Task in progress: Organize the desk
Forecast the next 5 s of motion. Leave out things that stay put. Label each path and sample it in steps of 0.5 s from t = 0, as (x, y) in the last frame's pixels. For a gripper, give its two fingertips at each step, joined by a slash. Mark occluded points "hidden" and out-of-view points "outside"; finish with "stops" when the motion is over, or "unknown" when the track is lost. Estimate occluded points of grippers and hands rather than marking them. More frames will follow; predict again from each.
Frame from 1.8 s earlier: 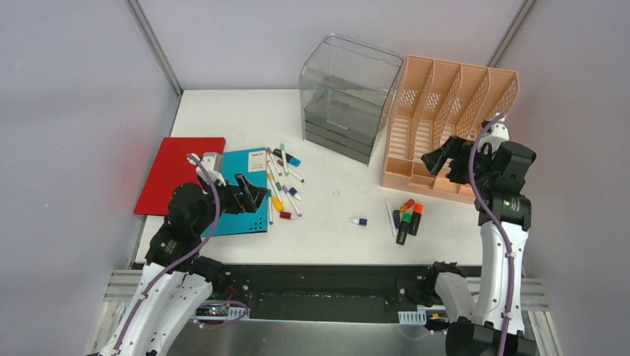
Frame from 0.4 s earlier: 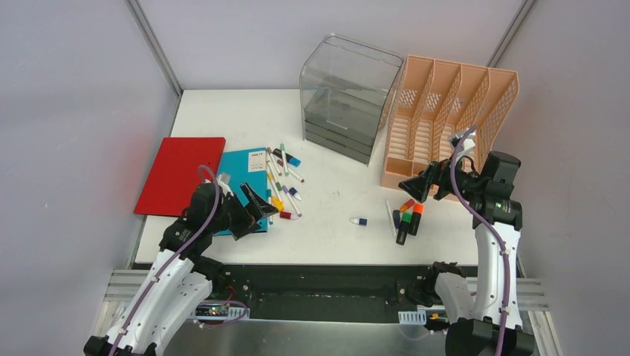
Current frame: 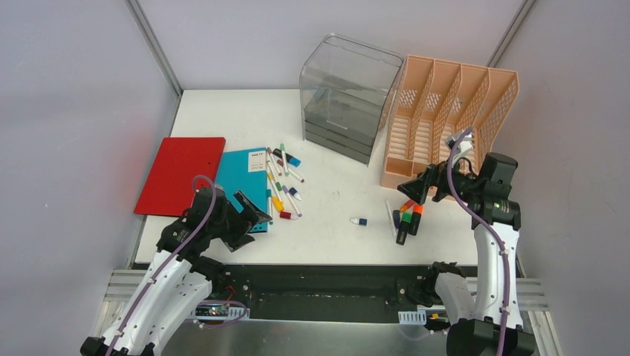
robot's left gripper: (254, 237)/(270, 217) (255, 240)/(269, 218) (263, 234)/(269, 219) (263, 233)/(266, 223) (258, 225)/(260, 218) (256, 219)/(256, 219) (259, 226)/(261, 220) (262, 221)/(265, 213) (261, 221)/(264, 213) (257, 226)/(260, 218) (258, 221)/(260, 213)
robot's right gripper: (398, 186)/(416, 176) (396, 188)/(414, 177) (395, 189)/(414, 177) (395, 190)/(413, 178) (394, 191)/(412, 179) (393, 194)/(411, 181) (392, 195)/(410, 182) stops

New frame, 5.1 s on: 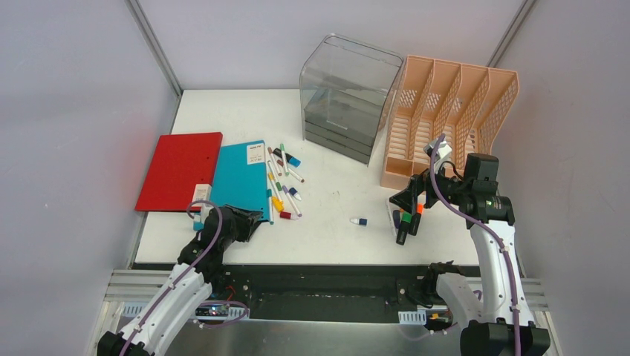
teal folder: (236, 184) (234, 177) (235, 178) (235, 178) (235, 177) (235, 176) (235, 174) (234, 172) (238, 171) (242, 171) (247, 172)
robot's left gripper: (258, 221)/(260, 213) (255, 211)/(256, 203) (252, 214)/(255, 206) (258, 219)/(261, 210) (257, 214)/(259, 207) (256, 211)/(257, 206) (255, 206)/(255, 204) (253, 202)/(253, 201) (255, 197)/(255, 197) (264, 198)/(264, 198) (268, 199)/(268, 199)
robot's right gripper: (390, 198)/(407, 183) (389, 199)/(407, 184) (389, 200)/(406, 185) (389, 201)/(406, 185) (389, 201)/(406, 185) (388, 202)/(405, 185) (388, 203)/(405, 186) (387, 204)/(403, 187) (381, 209)/(395, 192) (344, 209)/(351, 198) (283, 181)/(299, 176)

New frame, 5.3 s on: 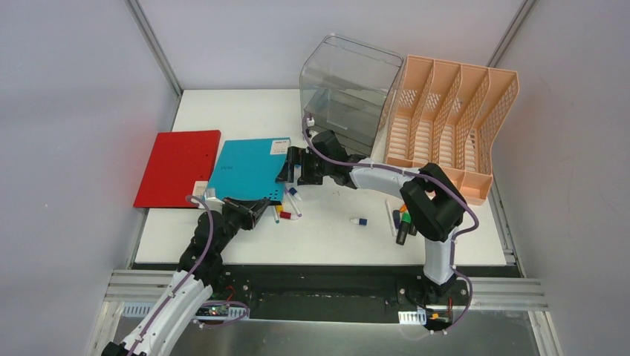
teal folder: (250, 172) (251, 174) (251, 174) (260, 172) (284, 168) (307, 165) (327, 163) (340, 162) (339, 161) (336, 163) (338, 173)
robot's left gripper: (268, 199)/(268, 199) (270, 200)/(270, 200) (271, 202)/(271, 202) (267, 211)/(270, 206) (261, 201)/(270, 202) (266, 197)/(275, 203) (285, 196)/(290, 196) (286, 194)/(291, 191) (304, 178)/(307, 176) (305, 175)/(305, 175) (309, 184)/(309, 184)
robot's right gripper: (277, 180)/(297, 182) (271, 180)/(287, 185) (273, 179)/(276, 181) (275, 178)/(279, 179) (296, 165)/(299, 164) (343, 160)/(345, 159) (364, 155)/(365, 155) (371, 147)/(371, 147) (371, 147)/(372, 147) (373, 154)/(373, 153) (366, 179)/(366, 169)

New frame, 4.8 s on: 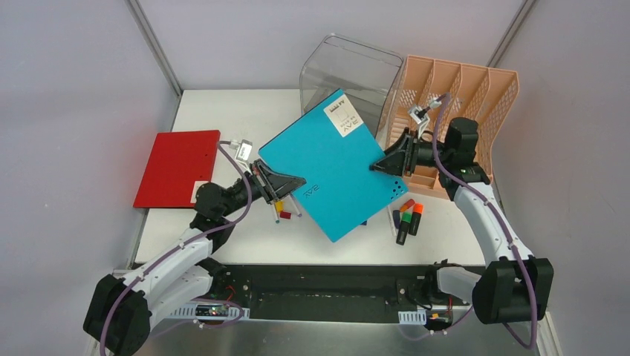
teal folder: (335, 165) (341, 183) (347, 195) (354, 189) (390, 173) (448, 148) (479, 132) (490, 127) (498, 130) (484, 119) (496, 108)
robot's left gripper: (304, 178)/(305, 178) (312, 188)/(312, 188) (317, 190)/(317, 190) (318, 186)/(319, 188) (283, 163)/(300, 178) (263, 175)/(285, 191) (261, 177)/(283, 194) stops
robot's right gripper: (370, 167)/(371, 161) (368, 182)/(365, 170) (369, 183)/(367, 170) (369, 181)/(369, 178) (412, 162)/(413, 159) (471, 144)/(473, 143) (502, 138)/(506, 137) (507, 130)/(512, 131) (502, 128)/(508, 129) (493, 119)/(498, 120) (506, 109)/(513, 110)

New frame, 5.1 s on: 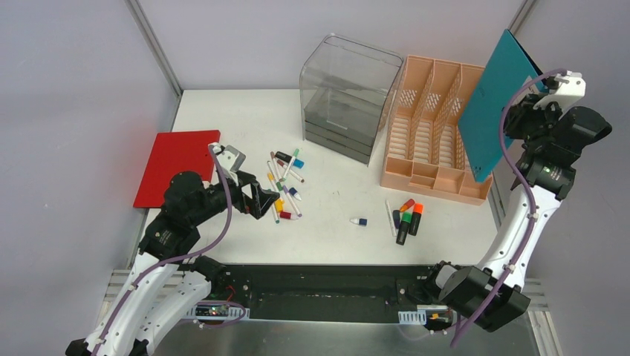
teal folder: (498, 106) (484, 105) (479, 109) (474, 113) stops
red folder: (178, 169) (178, 169) (178, 169) (178, 169) (178, 169) (178, 169) (178, 169) (178, 169) (179, 169) (183, 169) (194, 169)
robot's left gripper: (256, 176)/(279, 192) (254, 175)/(278, 191) (254, 174)/(278, 190) (254, 174)/(278, 190) (254, 175)/(278, 190) (252, 176)/(277, 188) (241, 177)/(265, 181) (210, 176)/(238, 178) (200, 173)/(224, 174) (204, 173)/(217, 174) (220, 171)/(230, 172)
robot's right gripper: (506, 107)/(513, 107) (492, 109)/(497, 109) (483, 111)/(488, 111) (479, 118)/(488, 119) (482, 131)/(511, 133) (466, 150)/(491, 147) (422, 174)/(439, 167) (416, 177)/(433, 169) (410, 181)/(428, 172) stops

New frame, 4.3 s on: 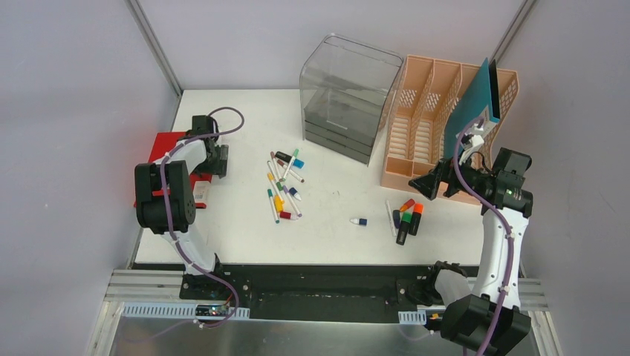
red folder: (179, 169) (190, 169) (201, 168) (209, 168) stops
robot's left gripper: (202, 174)/(220, 175) (210, 172)/(220, 173) (236, 170)/(245, 170) (230, 176)/(252, 168) (238, 209)/(253, 193) (237, 208)/(246, 193) (236, 203)/(241, 192) (236, 203)/(238, 194) (234, 205)/(235, 197) (231, 202)/(232, 196) (230, 201)/(230, 196)

